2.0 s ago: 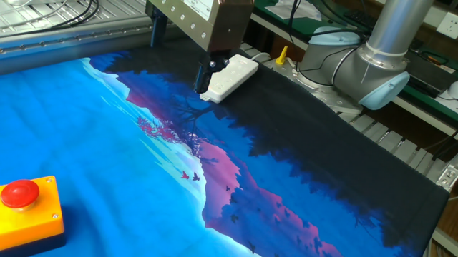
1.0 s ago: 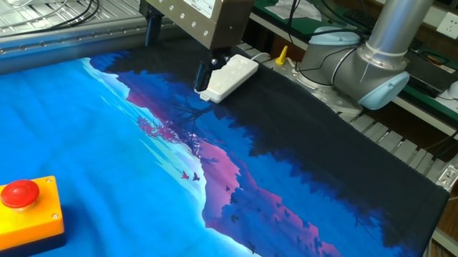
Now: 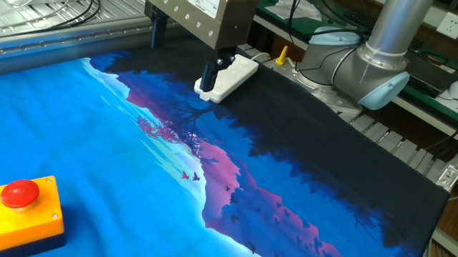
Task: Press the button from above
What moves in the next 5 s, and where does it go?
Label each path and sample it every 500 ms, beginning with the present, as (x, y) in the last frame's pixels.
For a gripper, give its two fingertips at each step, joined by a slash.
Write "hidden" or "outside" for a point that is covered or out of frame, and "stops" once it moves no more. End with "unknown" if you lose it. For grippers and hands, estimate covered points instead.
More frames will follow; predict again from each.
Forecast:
gripper: (188, 71)/(177, 61) (184, 65)/(181, 63) (188, 63)/(185, 61) (185, 60)/(182, 57) (186, 57)/(183, 54) (186, 55)/(184, 52) (188, 56)/(185, 53) (189, 55)/(187, 53) (197, 53)/(194, 50) (203, 55)/(201, 52) (207, 55)/(204, 53)

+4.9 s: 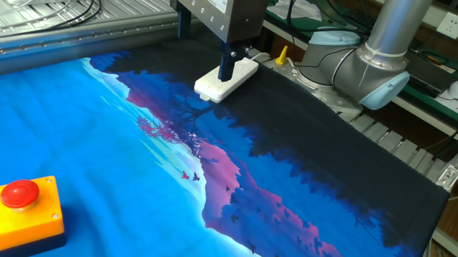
gripper: (207, 56)/(205, 53) (204, 48)/(201, 46) (206, 45)/(203, 42) (209, 48)/(207, 46) (208, 51)/(205, 49) (206, 53)/(204, 50) (206, 54)/(203, 52) (206, 58)/(203, 55) (207, 60)/(204, 58) (204, 61)/(202, 58) (198, 62)/(195, 59)

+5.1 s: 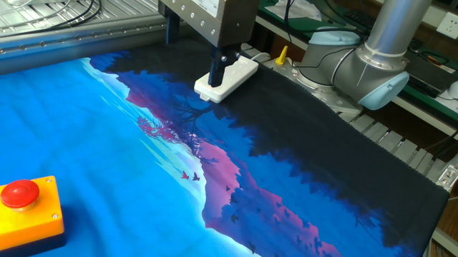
gripper: (196, 62)/(193, 60) (191, 63)/(188, 60) (186, 63)/(184, 61) (181, 65)/(178, 62) (180, 68)/(177, 65) (179, 69)/(176, 67) (184, 72)/(173, 66) (173, 59)/(170, 56) (175, 54)/(172, 52) (182, 57)/(178, 55) (190, 58)/(186, 56)

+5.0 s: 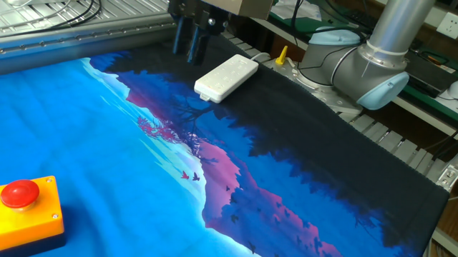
gripper: (190, 58)/(186, 56) (193, 60)/(189, 58) (191, 59)/(187, 57) (171, 53)/(167, 51) (165, 67)/(161, 64) (181, 58)/(178, 56) (191, 40)/(188, 38) (195, 35)/(191, 33) (195, 35)/(191, 33) (197, 35)/(193, 33) (201, 40)/(197, 38)

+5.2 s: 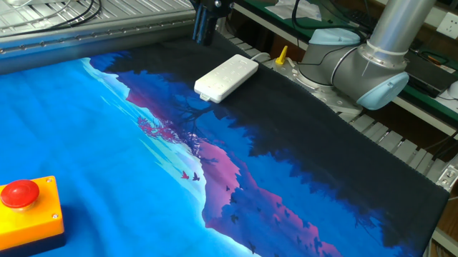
yellow box with red button: (24, 218) (24, 218) (24, 218) (24, 218) (24, 218) (24, 218) (24, 218) (24, 218) (26, 217) (58, 207) (79, 200)
gripper: (205, 41)/(201, 39) (200, 42)/(197, 40) (196, 43)/(192, 41) (199, 42)/(196, 40) (165, 29)/(161, 27) (113, 49)/(110, 46) (68, 83)/(65, 79) (55, 98)/(52, 95) (65, 101)/(61, 97) (75, 107)/(70, 104) (72, 111)/(66, 107)

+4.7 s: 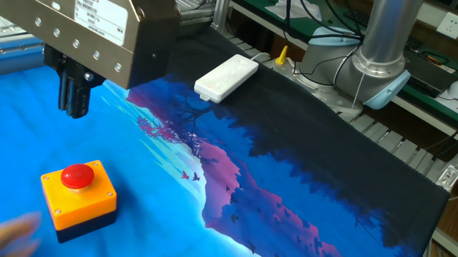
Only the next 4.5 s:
gripper: (76, 108)/(71, 105) (73, 110)/(67, 106) (73, 91)/(68, 87) (102, 98)/(98, 95) (115, 109)/(112, 107) (96, 119)/(92, 116) (79, 132)/(76, 128) (71, 145)/(67, 142) (65, 147)/(61, 144) (66, 146)/(63, 143)

